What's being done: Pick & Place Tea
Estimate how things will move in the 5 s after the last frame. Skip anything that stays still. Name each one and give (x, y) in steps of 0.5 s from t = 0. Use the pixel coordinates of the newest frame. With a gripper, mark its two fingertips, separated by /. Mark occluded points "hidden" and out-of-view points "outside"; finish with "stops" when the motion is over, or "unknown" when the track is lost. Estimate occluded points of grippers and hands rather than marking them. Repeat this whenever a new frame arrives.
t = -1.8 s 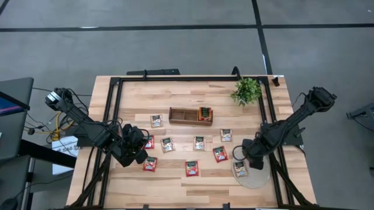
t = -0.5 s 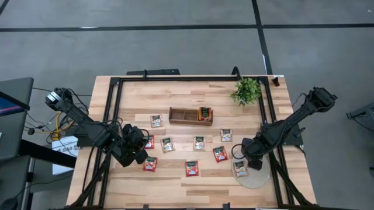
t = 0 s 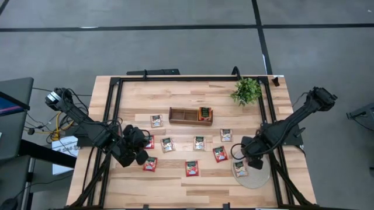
red tea packet: hidden hidden (221, 140) (200, 135) (192, 128) (189, 128) (189, 128) (189, 129) (189, 129) (188, 127) (189, 120)
robot's left gripper: (150, 142)/(150, 142) (156, 141)/(156, 141) (167, 131)/(167, 131) (180, 123)/(181, 126) (188, 123)/(189, 128) (193, 120)/(194, 124) (195, 121)/(195, 122) (195, 121)/(195, 123) (194, 122)/(194, 123) (191, 123)/(191, 123) (191, 113)/(191, 113)
robot's right gripper: (254, 154)/(254, 154) (247, 148)/(247, 148) (230, 137)/(230, 137) (203, 131)/(203, 131) (195, 123)/(195, 123) (193, 122)/(193, 122) (193, 123)/(193, 123) (193, 122)/(193, 122) (194, 122)/(194, 121) (199, 122)/(199, 121) (208, 122)/(208, 119)

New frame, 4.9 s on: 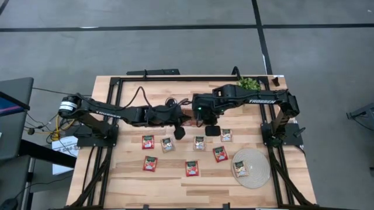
red tea packet: (188, 121) (193, 116) (194, 112) (193, 109) (193, 108) (193, 109) (193, 109) (191, 111) stops
robot's left gripper: (191, 116)/(191, 116) (198, 111)/(198, 111) (195, 106)/(195, 106) (193, 102)/(193, 102) (195, 104)/(195, 104) (194, 104)/(194, 104) (194, 103)/(194, 103) (193, 103)/(194, 105) (187, 99)/(189, 102) (164, 111)/(165, 114) (154, 115)/(156, 118)
robot's right gripper: (204, 122)/(204, 119) (219, 117)/(218, 116) (228, 117)/(228, 116) (225, 119)/(225, 118) (224, 119)/(224, 118) (222, 119)/(222, 118) (222, 119)/(222, 118) (222, 119)/(222, 118) (222, 122)/(222, 121) (223, 140)/(223, 139) (223, 147)/(223, 145)

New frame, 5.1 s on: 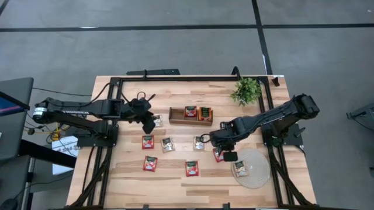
red tea packet: (220, 154) (220, 154) (221, 154) (221, 154) (220, 153) (216, 146) (210, 133) (204, 120) (197, 113) (190, 113) (189, 113)
robot's left gripper: (154, 115)/(156, 118) (154, 114)/(156, 117) (154, 114)/(156, 117) (154, 114)/(156, 117) (154, 115)/(156, 118) (160, 119)/(162, 121) (181, 120)/(181, 124) (182, 116)/(183, 120) (157, 104)/(159, 107) (145, 103)/(147, 106) (146, 104)/(148, 107)
robot's right gripper: (223, 148)/(223, 145) (221, 148)/(221, 144) (222, 150)/(222, 147) (222, 150)/(222, 147) (222, 148)/(222, 148) (214, 139)/(214, 139) (204, 124)/(204, 124) (201, 114)/(201, 114) (196, 109)/(196, 109) (193, 110)/(193, 110) (193, 111)/(193, 111)

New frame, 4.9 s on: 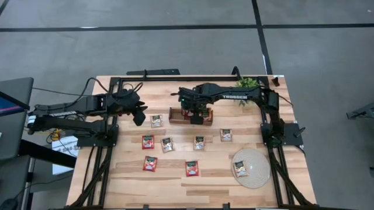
robot's left gripper: (145, 103)/(148, 107) (146, 105)/(148, 108) (146, 105)/(148, 109) (146, 106)/(148, 109) (147, 107)/(148, 110) (147, 106)/(149, 110) (147, 107)/(149, 110) (149, 107)/(150, 110) (149, 108)/(151, 111) (157, 115)/(158, 119) (157, 120)/(158, 123)
robot's right gripper: (194, 110)/(194, 110) (192, 115)/(192, 115) (193, 114)/(193, 112) (195, 112)/(195, 109) (199, 150)/(198, 147) (194, 159)/(193, 156) (194, 161)/(194, 158) (194, 163)/(193, 160) (194, 164)/(194, 162) (195, 162)/(195, 160) (197, 164)/(197, 161)

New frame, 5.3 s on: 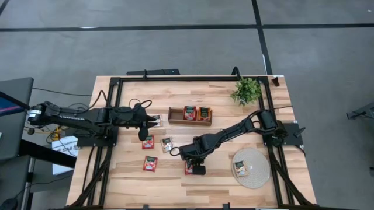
red tea packet: (191, 168) (190, 164) (190, 161) (190, 151) (190, 131) (189, 115) (188, 113) (188, 112) (189, 114) stops
robot's right gripper: (197, 162)/(197, 161) (197, 157)/(197, 157) (198, 153)/(198, 153) (196, 147)/(196, 147) (195, 124)/(195, 124) (194, 107)/(194, 107) (190, 107)/(190, 107) (188, 107)/(188, 107) (189, 109)/(189, 109) (190, 111)/(190, 111) (191, 111)/(191, 111)

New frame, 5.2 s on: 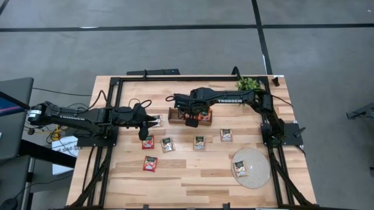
robot's left gripper: (157, 119)/(158, 123) (157, 120)/(158, 123) (153, 127)/(153, 131) (147, 130)/(148, 133) (146, 135)/(148, 138) (145, 136)/(146, 139) (145, 133)/(146, 136) (145, 133)/(146, 136) (146, 135)/(147, 138) stops
robot's right gripper: (192, 111)/(192, 111) (195, 115)/(196, 110) (202, 124)/(202, 120) (220, 128)/(221, 124) (229, 121)/(230, 118) stops

